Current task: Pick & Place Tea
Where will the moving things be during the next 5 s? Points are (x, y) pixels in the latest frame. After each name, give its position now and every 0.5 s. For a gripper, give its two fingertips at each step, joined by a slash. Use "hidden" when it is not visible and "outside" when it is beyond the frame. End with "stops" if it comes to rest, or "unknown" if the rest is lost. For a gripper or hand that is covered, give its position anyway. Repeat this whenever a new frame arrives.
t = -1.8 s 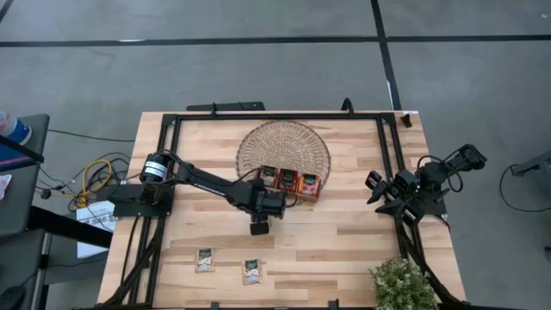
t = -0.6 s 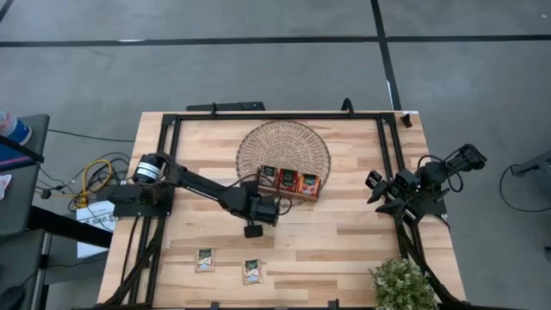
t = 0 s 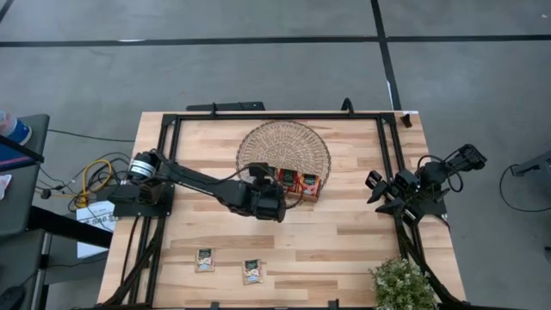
robot's left gripper: (270, 181)/(270, 181) (270, 168)/(270, 168) (265, 169)/(265, 169) (268, 172)/(268, 172) (269, 178)/(269, 178) (269, 176)/(269, 176) (269, 173)/(269, 178) (271, 169)/(271, 174) (252, 230)/(254, 236) (252, 250)/(253, 257) (254, 255)/(255, 262)

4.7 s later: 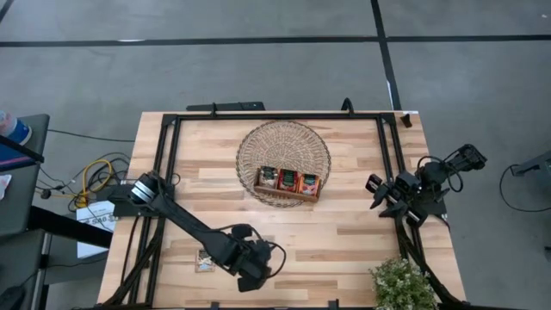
robot's left gripper: (253, 254)/(253, 261) (254, 258)/(254, 265) (251, 259)/(252, 265) (248, 260)/(248, 266) (248, 265)/(249, 267) (247, 248)/(247, 248) (261, 208)/(261, 208) (263, 171)/(263, 171) (263, 173)/(263, 173) stops

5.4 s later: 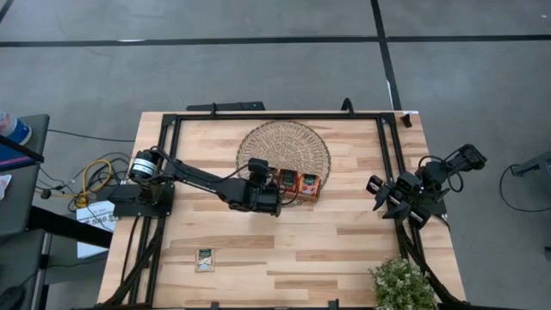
robot's left gripper: (263, 175)/(263, 175) (264, 177)/(264, 177) (264, 180)/(264, 180) (264, 178)/(264, 181) (267, 170)/(267, 176) (235, 197)/(237, 203) (208, 244)/(211, 250) (196, 243)/(198, 249) (196, 253)/(197, 259) (208, 250)/(210, 256) (207, 243)/(208, 250)
robot's right gripper: (382, 217)/(374, 211) (382, 217)/(374, 211) (382, 217)/(374, 211) (382, 217)/(374, 211) (383, 217)/(374, 211) (378, 220)/(371, 213) (367, 221)/(361, 214) stops

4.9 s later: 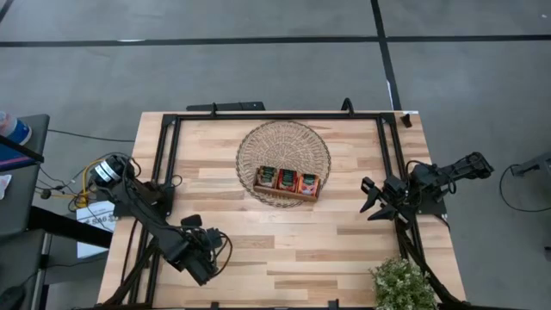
robot's left gripper: (205, 241)/(207, 247) (205, 245)/(205, 251) (206, 249)/(206, 256) (204, 249)/(205, 255) (204, 250)/(204, 256) (206, 251)/(206, 262) (205, 252)/(205, 263) (206, 248)/(206, 259) (204, 245)/(205, 256) (203, 245)/(204, 254) (204, 248)/(205, 249)

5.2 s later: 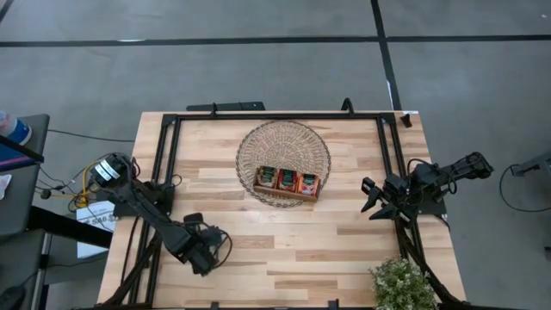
robot's left gripper: (204, 243)/(204, 243) (229, 209)/(229, 209) (258, 176)/(258, 176) (265, 179)/(265, 179) (265, 182)/(265, 182) (265, 183)/(265, 183) (265, 178)/(265, 182) (270, 172)/(268, 179) (273, 175)/(272, 182) (275, 167)/(274, 173) (273, 162)/(272, 168)

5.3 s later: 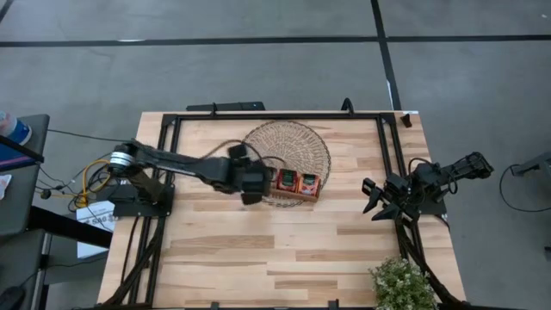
robot's left gripper: (255, 163)/(256, 170) (229, 174)/(233, 181) (227, 184)/(230, 190) (220, 179)/(221, 185) (220, 180)/(221, 185) (218, 173)/(220, 178) (216, 169)/(219, 175) (216, 166)/(219, 172) (216, 171)/(218, 177) stops
robot's right gripper: (371, 219)/(364, 213) (368, 215)/(361, 209) (364, 210)/(358, 203) (361, 203)/(356, 195) (364, 204)/(358, 196) (353, 188)/(350, 180) (349, 192)/(347, 184) (347, 195)/(345, 187) (347, 198)/(345, 190) stops

